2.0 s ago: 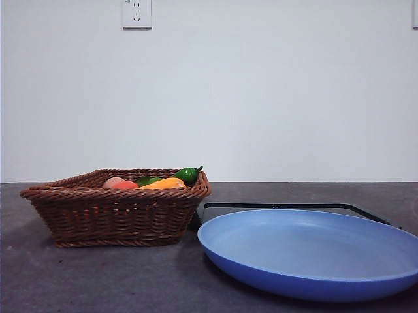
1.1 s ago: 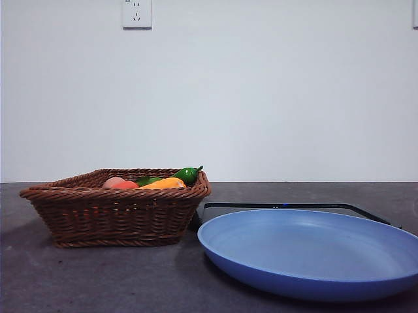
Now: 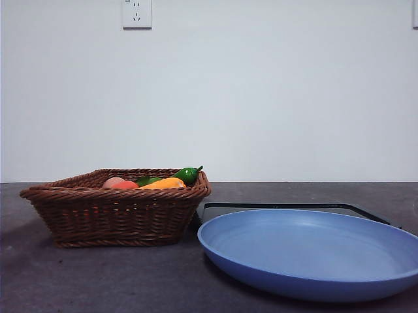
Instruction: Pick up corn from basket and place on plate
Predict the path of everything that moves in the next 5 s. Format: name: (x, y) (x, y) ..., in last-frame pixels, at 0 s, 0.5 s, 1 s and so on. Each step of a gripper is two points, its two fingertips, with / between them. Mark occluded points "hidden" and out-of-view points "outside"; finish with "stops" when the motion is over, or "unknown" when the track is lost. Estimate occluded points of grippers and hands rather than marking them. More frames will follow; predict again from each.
orange corn cob: (160, 188) (160, 188) (160, 188) (160, 188) (160, 188) (160, 188) (160, 188) (160, 188) (157, 187) (171, 71) (230, 106)
blue plate: (312, 254) (312, 254) (312, 254) (315, 254) (334, 217) (367, 126) (381, 97) (383, 95) (381, 93) (349, 129) (307, 149)
left gripper: outside outside outside outside outside (112, 132)/(156, 117) (128, 175)/(171, 168) (129, 200)/(171, 198) (132, 199)/(163, 198) (149, 78)/(188, 74) (209, 113)/(253, 111)
right gripper: outside (411, 108)/(417, 119) (367, 211)/(401, 223) (378, 240)/(398, 244) (388, 239)/(398, 243) outside outside outside outside outside (370, 149)/(377, 156)

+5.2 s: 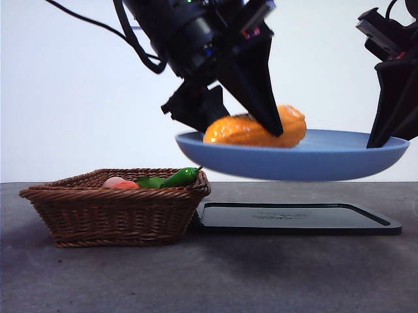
orange corn cob: (255, 130) (273, 133) (300, 159) (301, 190) (294, 199) stops
blue plate: (292, 155) (293, 156) (298, 173) (295, 198) (289, 206) stops
left gripper: (234, 137)/(280, 136) (246, 123)/(293, 105) outside outside outside outside outside outside outside outside outside
right gripper: (370, 149)/(377, 156) (369, 152)/(376, 159) (372, 168)/(377, 174) (358, 195)/(364, 198) (347, 190)/(363, 197) (369, 106)/(391, 118) (399, 15)/(417, 26) outside outside outside outside

